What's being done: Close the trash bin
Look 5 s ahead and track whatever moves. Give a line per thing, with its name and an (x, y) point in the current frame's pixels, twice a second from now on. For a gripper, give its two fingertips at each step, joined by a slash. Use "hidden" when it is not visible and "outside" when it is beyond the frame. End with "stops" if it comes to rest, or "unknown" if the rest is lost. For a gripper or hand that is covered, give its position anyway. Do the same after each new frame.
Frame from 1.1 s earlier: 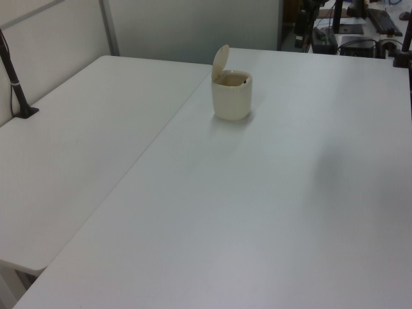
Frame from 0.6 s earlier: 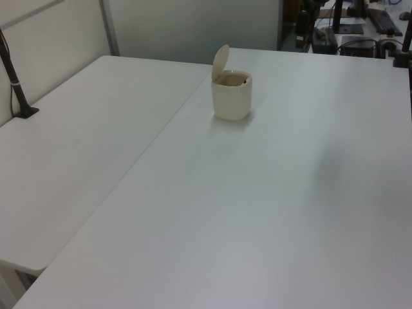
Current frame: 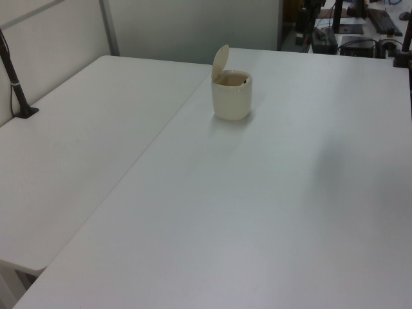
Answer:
cream trash bin lid: (220, 62) (220, 62) (220, 62) (220, 62) (221, 62) (224, 65) (229, 72) (231, 79) stops
gripper: (308, 32)/(299, 44) (268, 26)/(254, 36) (242, 13)/(224, 15) (220, 26)/(216, 26) (214, 44)/(214, 44) (218, 57)/(218, 57) (233, 73)/(233, 73) (236, 79)/(236, 79) (250, 59)/(250, 59) (286, 41)/(279, 43) (308, 33)/(295, 43)

